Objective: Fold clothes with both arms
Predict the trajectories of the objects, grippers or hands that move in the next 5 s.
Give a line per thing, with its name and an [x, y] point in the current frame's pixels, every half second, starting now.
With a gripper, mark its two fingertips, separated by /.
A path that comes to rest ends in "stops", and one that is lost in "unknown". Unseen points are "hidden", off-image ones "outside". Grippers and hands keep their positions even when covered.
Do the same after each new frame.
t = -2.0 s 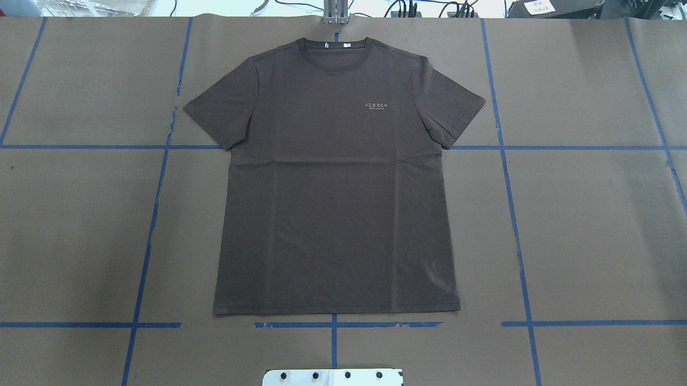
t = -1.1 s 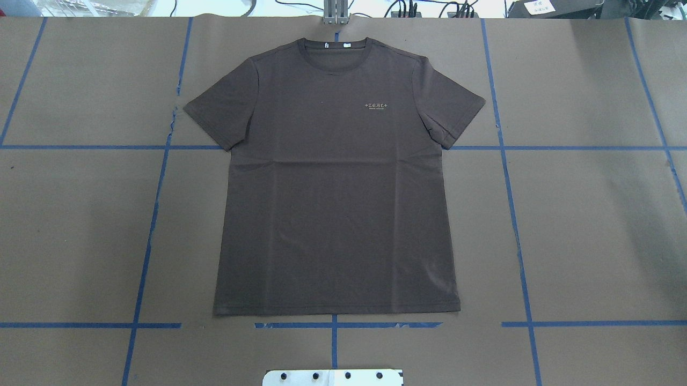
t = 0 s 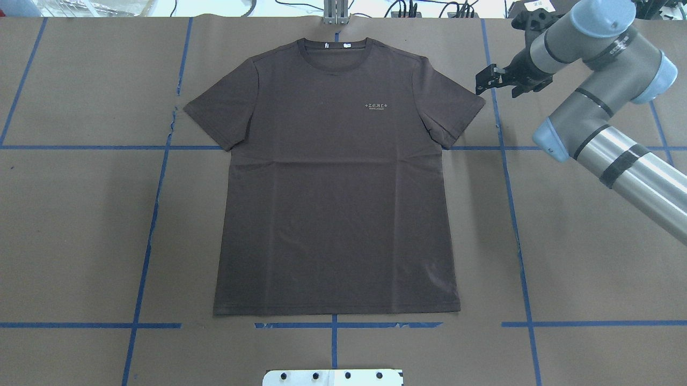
robot's left gripper: outside outside outside outside outside outside outside outside outside [30, 25]/[67, 36] [129, 67]/[166, 68]
robot's right gripper: [476, 92]/[509, 94] [459, 98]/[491, 101] [466, 102]/[495, 104] [467, 103]/[492, 104] [468, 101]/[483, 101] [469, 97]/[470, 97] [439, 77]/[440, 77] [384, 83]/[385, 83] [368, 92]/[384, 91] [371, 78]/[407, 80] [426, 79]/[465, 82]

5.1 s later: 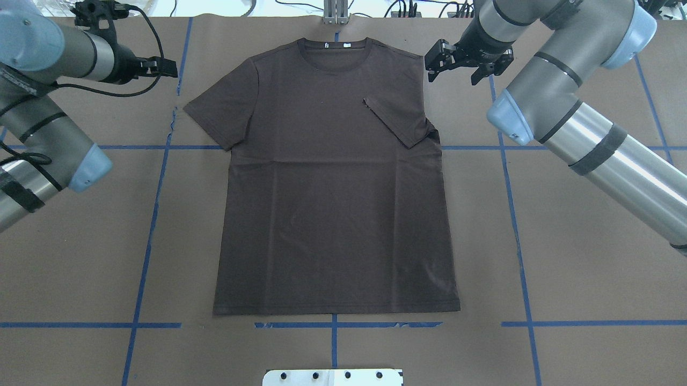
robot's left gripper: [135, 72]/[172, 72] [161, 99]/[197, 97] [172, 103]/[205, 102] [170, 104]/[202, 103] [176, 104]/[197, 103] [185, 104]/[190, 104] [195, 100]/[196, 99] [239, 72]/[240, 72] [289, 87]/[290, 87] [295, 92]/[298, 92] [280, 94]/[313, 90]
robot's right gripper: [430, 79]/[469, 82] [447, 77]/[486, 79] [447, 78]/[486, 80] [446, 79]/[485, 81] [446, 78]/[485, 81] [447, 78]/[485, 80] [447, 78]/[486, 80] [447, 79]/[486, 81] [448, 82]/[486, 84] [447, 84]/[485, 86] [444, 102]/[480, 102]

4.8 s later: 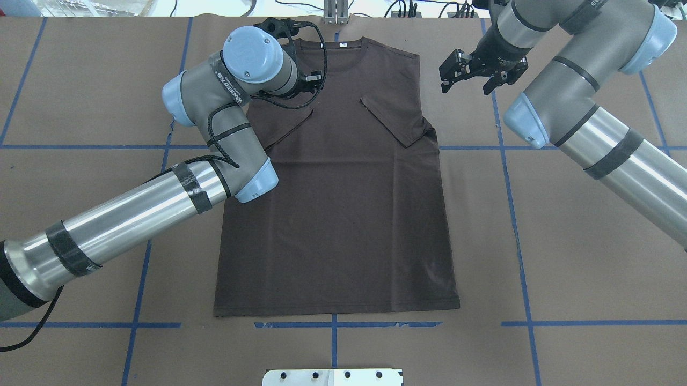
robot's left gripper: [288, 92]/[309, 90] [261, 104]/[298, 101] [212, 115]/[252, 121] [189, 125]/[230, 134] [172, 143]/[213, 151] [171, 143]/[212, 151] [171, 143]/[211, 151] [169, 143]/[210, 151] [170, 143]/[210, 151] [179, 159]/[220, 160] [206, 232]/[247, 223]
robot's right gripper: [444, 91]/[482, 92] [444, 111]/[479, 110] [460, 169]/[496, 168] [444, 229]/[483, 231] [436, 279]/[475, 281] [432, 294]/[471, 296] [440, 297]/[472, 299] [447, 298]/[462, 299] [453, 299]/[454, 299] [453, 303]/[454, 303] [448, 305]/[449, 305]

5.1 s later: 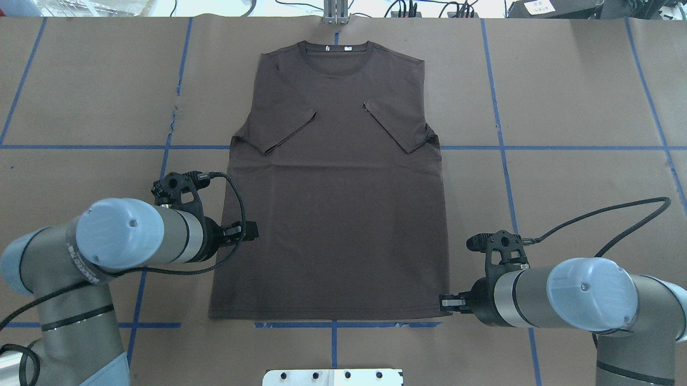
dark brown T-shirt: [335, 189] [335, 189] [335, 189] [335, 189] [335, 189] [335, 189] [334, 190] [336, 197] [338, 221] [339, 250] [340, 230]
robot's left gripper: [207, 240]/[248, 230] [204, 287]/[245, 273] [188, 300]/[231, 288] [187, 309]/[229, 298] [191, 311]/[232, 301] [196, 312]/[228, 304] [214, 308]/[217, 307] [219, 309]/[221, 308] [218, 340]/[219, 339] [216, 380]/[218, 380] [219, 310]/[220, 309]
robot's right gripper: [447, 304]/[448, 304] [445, 303]/[446, 303] [445, 302]/[446, 302] [445, 300]/[446, 300] [445, 299]/[446, 299] [445, 299]/[446, 299] [446, 296]/[447, 296] [451, 295]/[453, 295] [475, 322]/[476, 322] [485, 343]/[486, 343] [477, 265]/[478, 265]

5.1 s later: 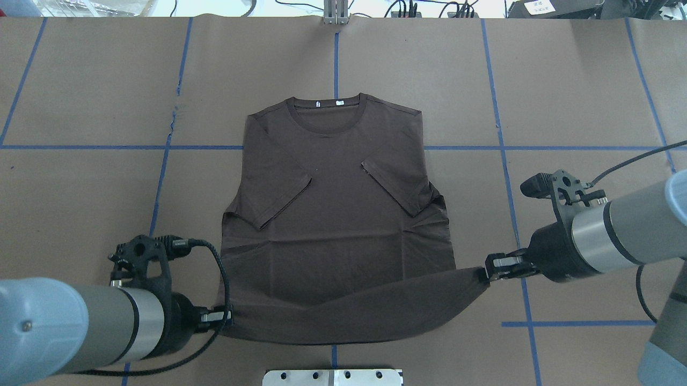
dark brown T-shirt: [340, 227] [338, 208] [336, 190] [335, 174] stops
robot's left gripper: [217, 298]/[219, 298] [226, 217]/[228, 217] [221, 160]/[222, 160] [220, 127]/[221, 127] [225, 112]/[226, 112] [229, 112]/[230, 112] [234, 111]/[237, 110] [225, 108]/[253, 103] [215, 106]/[254, 99] stops
robot's right gripper: [476, 255]/[477, 255] [466, 185]/[467, 186] [451, 149]/[452, 149] [450, 116]/[451, 117] [437, 102]/[438, 102] [432, 99]/[433, 100] [429, 100]/[434, 102] [414, 110]/[447, 119] [411, 157]/[446, 167] [417, 197]/[452, 205] [422, 206]/[455, 214]

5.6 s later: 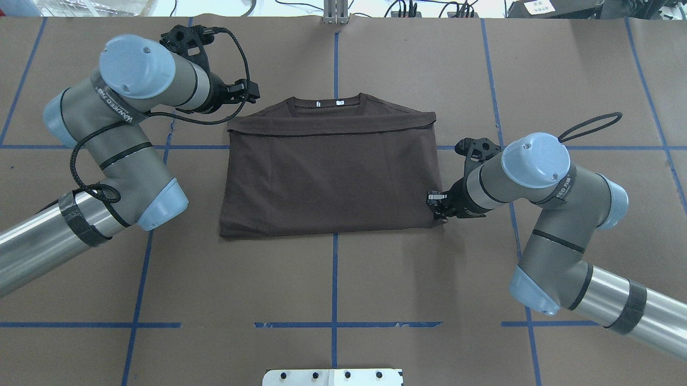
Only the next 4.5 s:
dark brown T-shirt: [334, 169] [364, 204] [401, 252] [406, 262] [406, 262] [406, 262] [406, 262] [405, 262] [394, 256] [366, 239]
robot's left gripper: [213, 107]/[251, 99] [215, 104]/[254, 96] [218, 107]/[257, 99] [235, 153]/[273, 143] [251, 232]/[289, 216] [257, 272]/[295, 254] [263, 270]/[295, 254] [277, 263]/[279, 262] [270, 249]/[271, 249] [243, 186]/[244, 186]
robot's right gripper: [437, 216]/[438, 216] [466, 284]/[467, 284] [490, 365]/[495, 365] [473, 330]/[506, 328] [467, 283]/[507, 285] [462, 276]/[501, 278] stops

